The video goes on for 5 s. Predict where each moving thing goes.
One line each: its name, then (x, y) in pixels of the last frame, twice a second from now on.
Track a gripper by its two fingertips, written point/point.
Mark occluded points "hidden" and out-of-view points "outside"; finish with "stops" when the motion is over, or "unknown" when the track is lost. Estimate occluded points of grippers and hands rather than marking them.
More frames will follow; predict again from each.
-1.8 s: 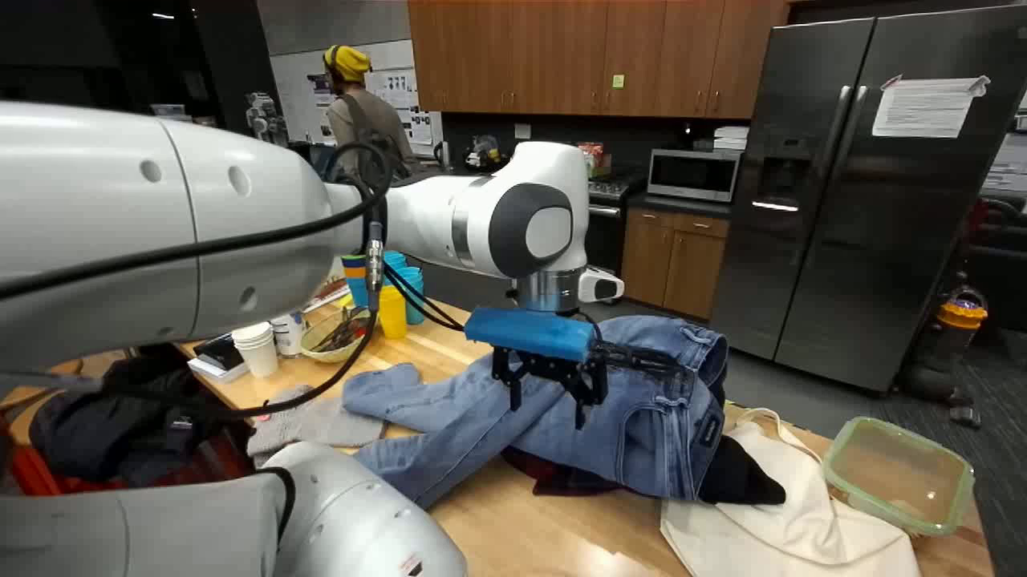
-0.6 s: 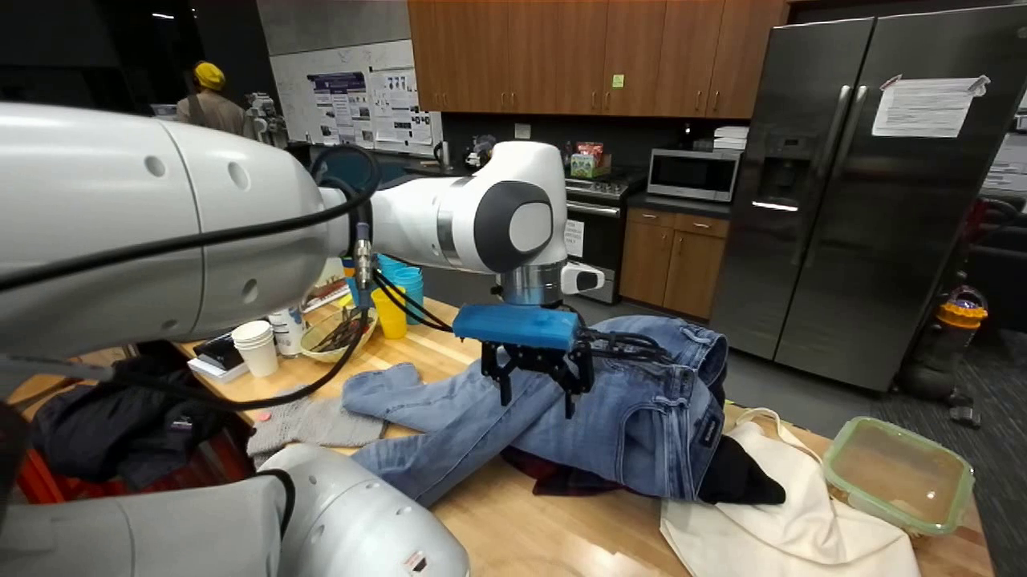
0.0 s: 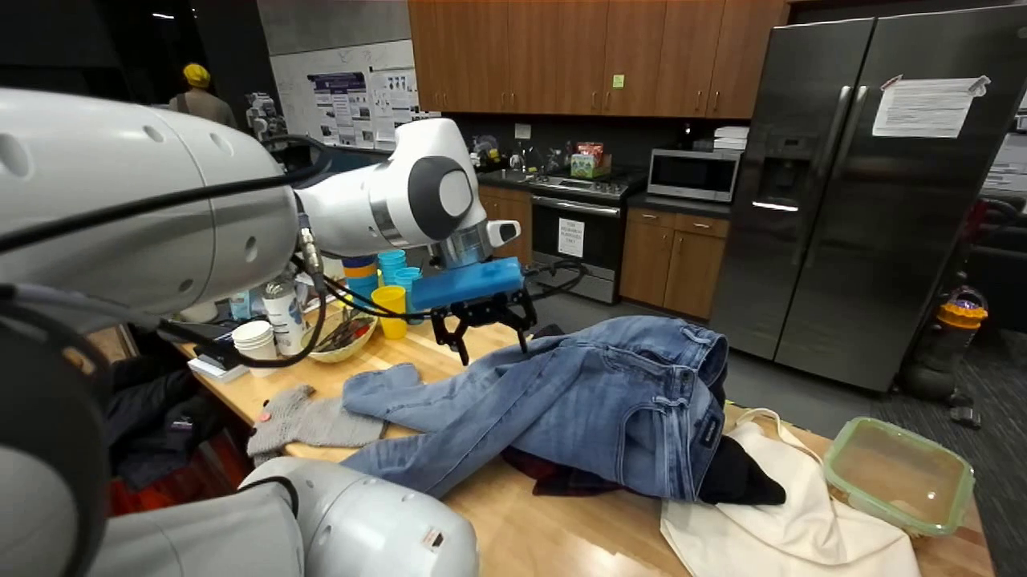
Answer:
gripper: (523, 353)/(470, 364) (492, 318)/(444, 339) (472, 317)/(435, 343) (464, 317)/(438, 346) (463, 316)/(438, 345) (462, 317)/(437, 346) (432, 341)/(414, 368) (398, 365)/(385, 390) (384, 371)/(374, 396) (391, 385)/(385, 407) (380, 386)/(375, 406)

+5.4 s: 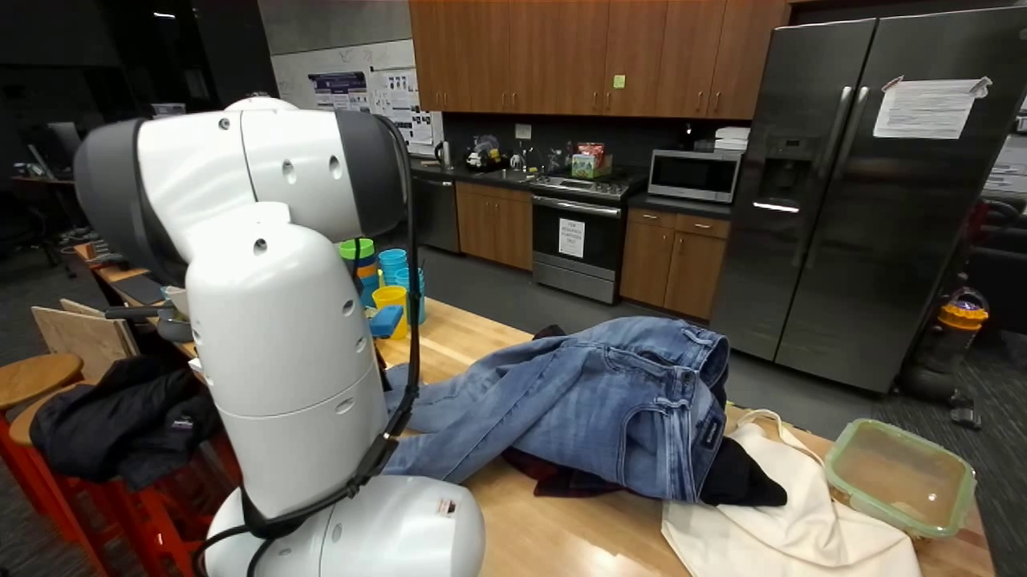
blue jeans: (562, 410) (562, 410) (562, 410) (560, 406) (557, 403) (552, 401) (546, 399) (540, 397) (534, 396) stops
gripper: (388, 392)/(380, 413) (402, 401)/(393, 421) (402, 410)/(399, 417) (392, 391)/(391, 393) (365, 357)/(364, 359) (355, 337)/(352, 337) (351, 339)/(348, 340) (339, 340)/(336, 340) (336, 310)/(333, 311) (350, 298)/(337, 303) (359, 285)/(335, 299)

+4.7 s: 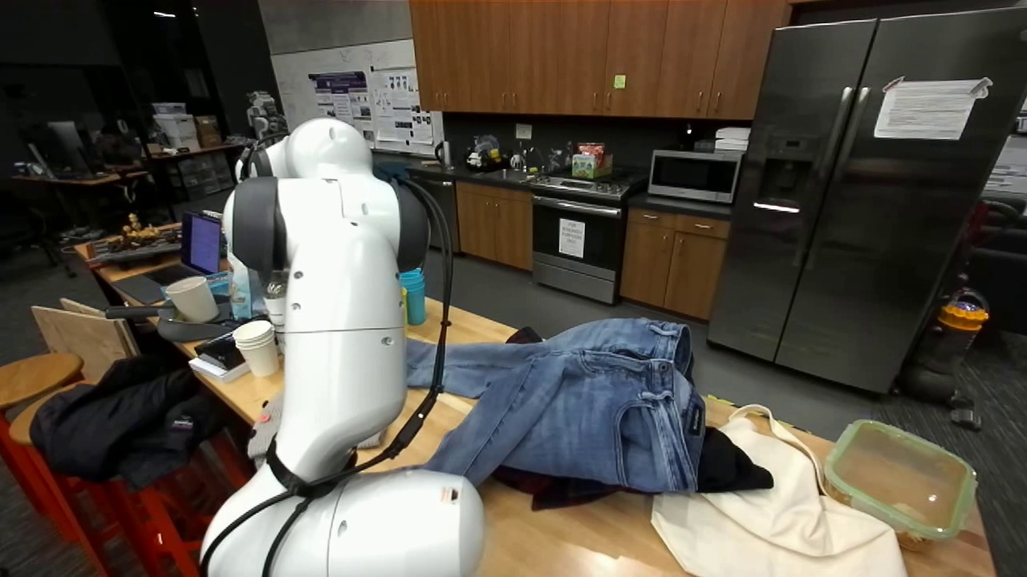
gripper: (356, 293)/(337, 301) (360, 287)/(335, 302) (368, 307)/(339, 325) (392, 334)/(361, 356) (413, 390)/(384, 417) (398, 397)/(368, 428) (375, 406)/(342, 437) (393, 423)/(357, 449) (418, 427)/(389, 452) (439, 453)/(415, 477) (436, 459)/(408, 482)

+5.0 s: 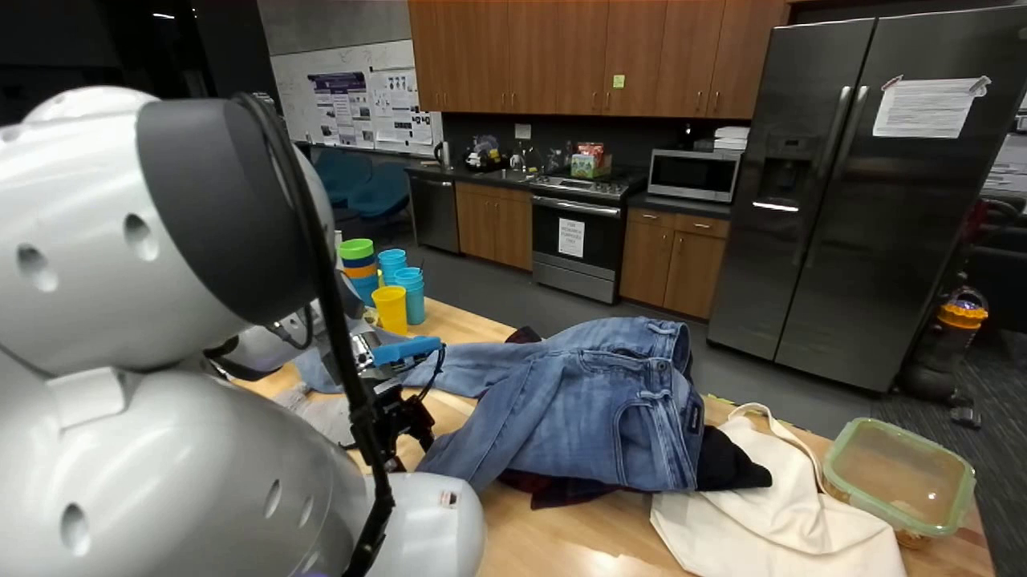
blue jeans: (533, 402) (533, 402) (533, 402) (533, 402) (533, 402) (533, 402) (533, 402) (532, 402) (528, 402) (520, 399) (510, 394)
gripper: (436, 459)/(408, 482) (418, 457)/(391, 482) (408, 452)/(389, 470) (423, 446)/(389, 472) (439, 457)/(404, 481) (447, 467)/(411, 490) (451, 480)/(423, 497) (442, 488)/(437, 492) (420, 442)/(418, 443) (399, 388)/(398, 390) (398, 335)/(397, 337)

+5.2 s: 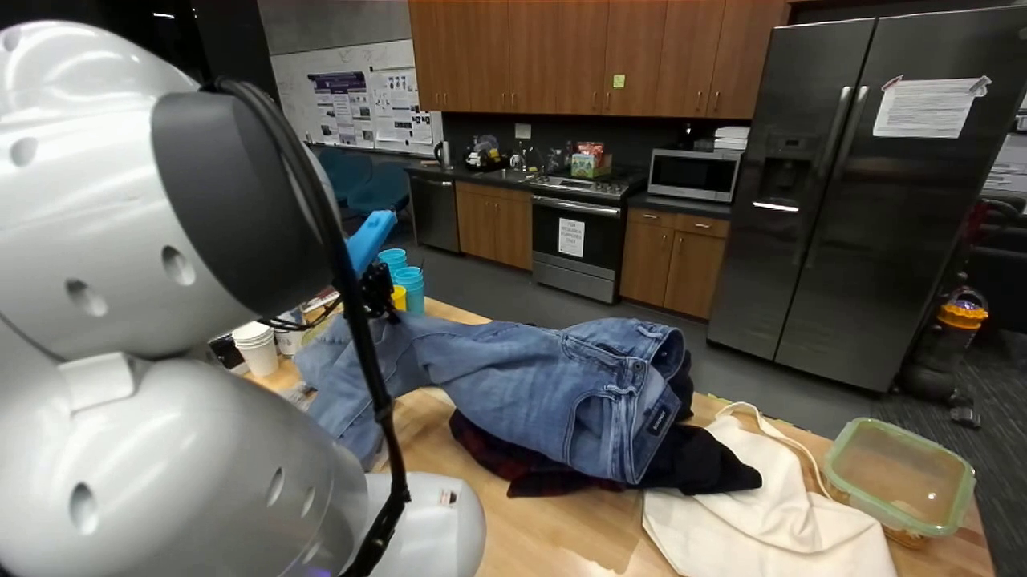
blue jeans: (505, 391) (498, 382) (495, 373) (492, 366) (490, 362) (491, 362) (496, 371) (500, 379) stops
gripper: (399, 319)/(398, 321) (412, 293)/(411, 295) (425, 265)/(424, 267) (427, 260)/(426, 262) (418, 252)/(417, 254) (424, 245)/(421, 249) (436, 237)/(423, 258) (419, 260)/(399, 294) (402, 305)/(375, 338) (384, 360)/(351, 393) (371, 393)/(340, 430)

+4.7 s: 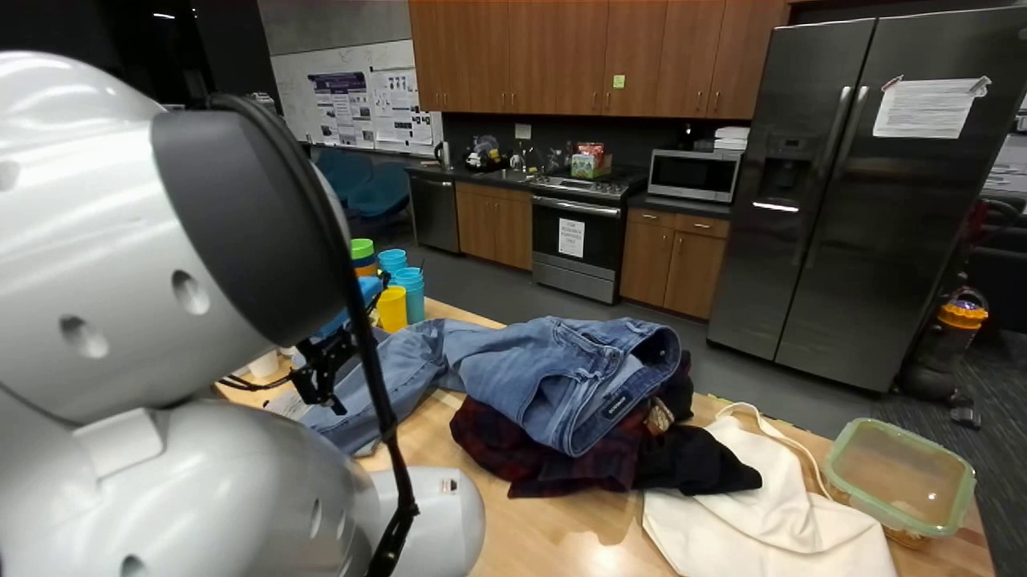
blue jeans: (501, 380) (501, 380) (501, 380) (501, 380) (501, 380) (500, 379) (498, 377) (493, 374) (486, 373) stops
gripper: (377, 376)/(346, 411) (364, 407)/(332, 445) (339, 414)/(309, 451) (340, 428)/(310, 460) (336, 445)/(326, 456) (328, 445)/(324, 450) (306, 420)/(304, 425) (283, 389)/(282, 394) (255, 372)/(255, 376) (243, 366)/(243, 369) (234, 353)/(235, 356)

